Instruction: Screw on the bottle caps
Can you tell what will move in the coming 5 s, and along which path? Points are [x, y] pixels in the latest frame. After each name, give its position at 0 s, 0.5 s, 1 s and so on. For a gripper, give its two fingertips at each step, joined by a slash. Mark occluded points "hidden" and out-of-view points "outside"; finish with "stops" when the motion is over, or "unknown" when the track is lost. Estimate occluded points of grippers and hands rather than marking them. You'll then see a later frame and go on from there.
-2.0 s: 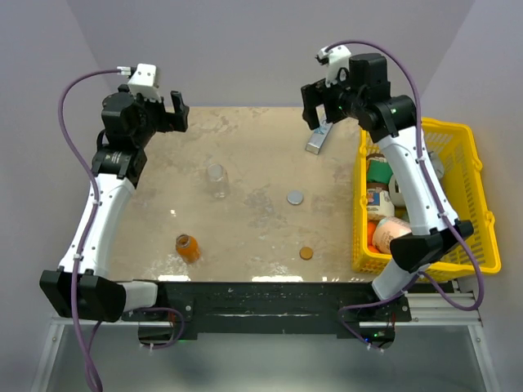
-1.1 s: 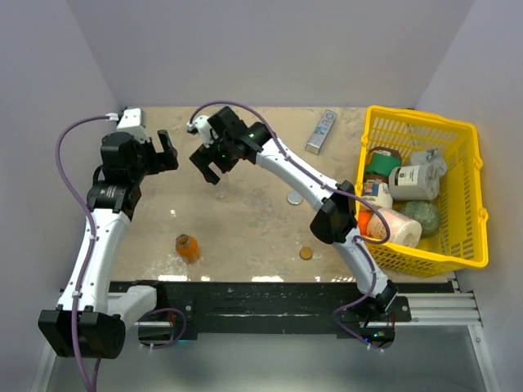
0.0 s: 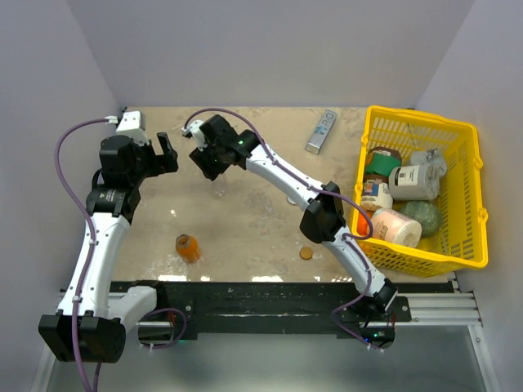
clear glass jar: [217, 181] [221, 177] [235, 162] [233, 167] [231, 170] [219, 171] [205, 172] stops
robot's left gripper: [144, 156]/[175, 153] [159, 163]/[188, 165] [208, 174]/[222, 193] [223, 165]/[237, 188] [226, 167]/[237, 187] [215, 176]/[227, 193] [196, 173]/[213, 189] stops
robot's right gripper: [207, 175]/[217, 164] [212, 173]/[221, 162] [235, 157]/[241, 143] [231, 166]/[236, 153] [228, 167]/[233, 155] [255, 137]/[268, 116] [280, 189]/[290, 170] [301, 197]/[296, 174] [298, 205]/[291, 183] stops

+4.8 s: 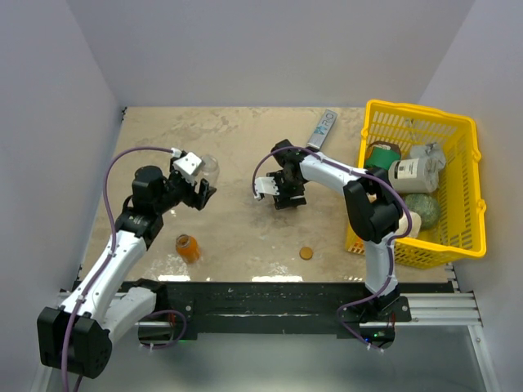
clear glass jar: [206, 171] [207, 173] [210, 166] [212, 164] [212, 167] [212, 168] [212, 169] [213, 171] [220, 166] [229, 165] [232, 165]
silver cap: [295, 196] hidden [293, 192] [293, 192] [293, 192] [293, 192] [293, 192] hidden [283, 167] [258, 163] [248, 163]
robot's left gripper: [198, 174]/[215, 188] [198, 176]/[215, 190] [204, 171]/[218, 189] [205, 163]/[218, 182] [203, 166]/[217, 185] [204, 166]/[218, 185] [204, 167]/[218, 186] [206, 169]/[217, 189] [214, 160]/[217, 183] [231, 161]/[229, 185] [232, 161]/[231, 185]
robot's right gripper: [295, 205]/[289, 186] [296, 203]/[291, 188] [285, 180]/[284, 171] [276, 183]/[281, 167] [287, 194]/[294, 179] [291, 197]/[298, 182] [291, 200]/[297, 186] [288, 195]/[293, 183] [288, 177]/[290, 158] [262, 167]/[262, 147] [252, 174]/[249, 154]

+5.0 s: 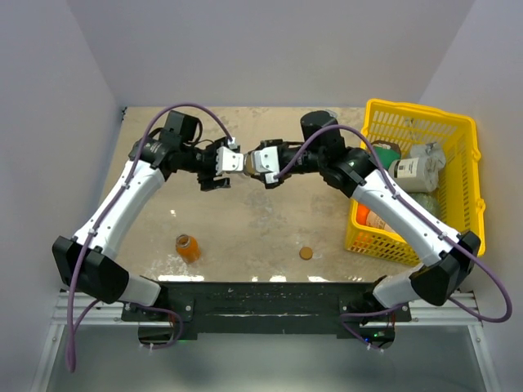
clear glass jar: [232, 165] [231, 165] [231, 164] [231, 162] [229, 160] [231, 157] [234, 160] [240, 168] stops
silver cap: [248, 163] [247, 166] [246, 166] hidden hidden hidden [248, 162] [251, 168] stops
robot's left gripper: [232, 161]/[231, 185] [231, 160]/[230, 185] [230, 159]/[229, 184] [226, 157]/[227, 181] [219, 149]/[223, 173] [211, 147]/[219, 171] [223, 154]/[230, 177] [239, 165]/[242, 188] [242, 170]/[241, 193] stops
robot's right gripper: [252, 174]/[249, 154] [252, 175]/[249, 156] [249, 175]/[245, 157] [245, 174]/[242, 155] [237, 165]/[240, 148] [231, 158]/[238, 148] [242, 163]/[257, 142] [286, 187]/[284, 153] [273, 184]/[262, 153] [263, 181]/[251, 154] [260, 179]/[250, 161]

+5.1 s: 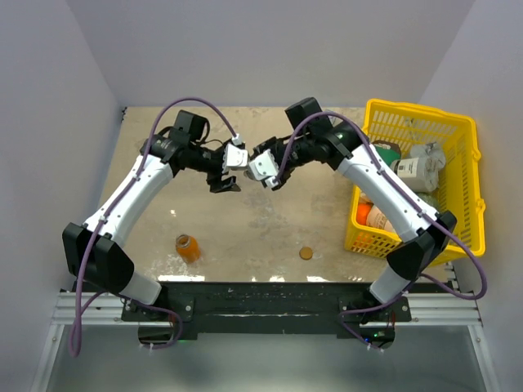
clear glass jar: [244, 168] [240, 155] [239, 145] [240, 145] [241, 146] [250, 164] [250, 165] [249, 164] [249, 163] [243, 151] [243, 146]
silver cap: [253, 170] hidden hidden hidden [250, 142] [260, 164] [261, 165] [259, 165] [258, 165] hidden hidden
robot's left gripper: [243, 165]/[242, 189] [228, 148]/[235, 171] [217, 139]/[230, 160] [213, 128]/[228, 147] [233, 145]/[242, 166] [252, 166]/[250, 188] [253, 164]/[250, 187] [251, 164]/[248, 187] [250, 161]/[247, 185] [232, 148]/[240, 171] [217, 145]/[230, 165]
robot's right gripper: [259, 178]/[250, 160] [245, 161]/[248, 145] [236, 146]/[243, 137] [246, 151]/[261, 140] [288, 163]/[295, 134] [277, 172]/[267, 140] [270, 177]/[257, 152] [267, 177]/[253, 157] [264, 176]/[253, 159] [246, 158]/[247, 141] [235, 147]/[242, 139]

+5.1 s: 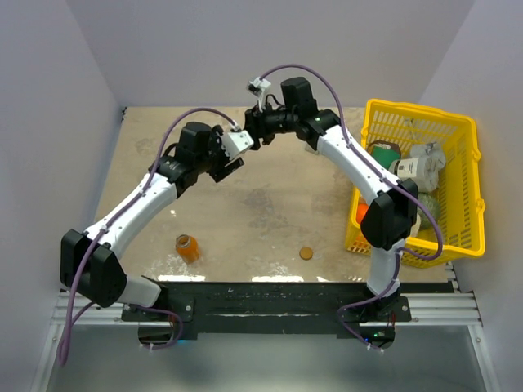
clear glass jar: [243, 145] [244, 138] [248, 148] [253, 159] [253, 162] [253, 162] [251, 158] [245, 146] [245, 141] [260, 144] [277, 157]
silver cap: hidden hidden [255, 145] [262, 157] [262, 162] [262, 162] [261, 162] hidden hidden hidden hidden
robot's left gripper: [216, 145]/[229, 164] [214, 135]/[229, 154] [236, 144]/[245, 166] [251, 152]/[252, 177] [252, 156]/[252, 181] [252, 156]/[251, 181] [248, 151]/[250, 176] [231, 135]/[242, 158] [225, 135]/[243, 157] [211, 145]/[233, 168] [205, 151]/[227, 174]
robot's right gripper: [235, 147]/[242, 139] [254, 139]/[264, 132] [288, 154]/[293, 128] [278, 171]/[271, 138] [270, 178]/[258, 149] [267, 177]/[255, 155] [262, 167]/[256, 150] [245, 147]/[249, 133] [241, 138]/[249, 129] [269, 141]/[279, 131] [281, 162]/[289, 152]

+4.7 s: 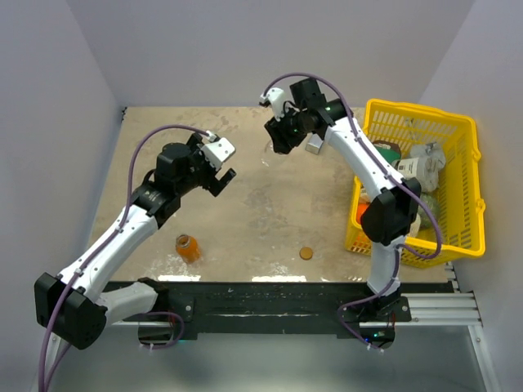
clear glass jar: [272, 150] [281, 163] [283, 166] [286, 168] hidden [287, 168] stops
orange bottle: [188, 248] [188, 248] [188, 248] [188, 248] [188, 248] [188, 248] [188, 248] [188, 249] [191, 248] [217, 196] [233, 157]
robot's left gripper: [206, 151]/[229, 174] [204, 152]/[227, 174] [204, 152]/[227, 174] [202, 150]/[226, 172] [147, 105]/[182, 112] [127, 93]/[164, 99] [120, 98]/[157, 102] [124, 102]/[161, 107] [131, 106]/[166, 112] [190, 127]/[207, 152] [218, 139]/[224, 167]
robot's right gripper: [277, 149]/[286, 139] [282, 160]/[290, 150] [280, 161]/[291, 147] [275, 152]/[288, 135] [222, 198]/[222, 167] [184, 247]/[179, 221] [179, 249]/[173, 224] [183, 253]/[178, 230] [181, 245]/[178, 235] [232, 167]/[234, 157] [234, 152]/[237, 142]

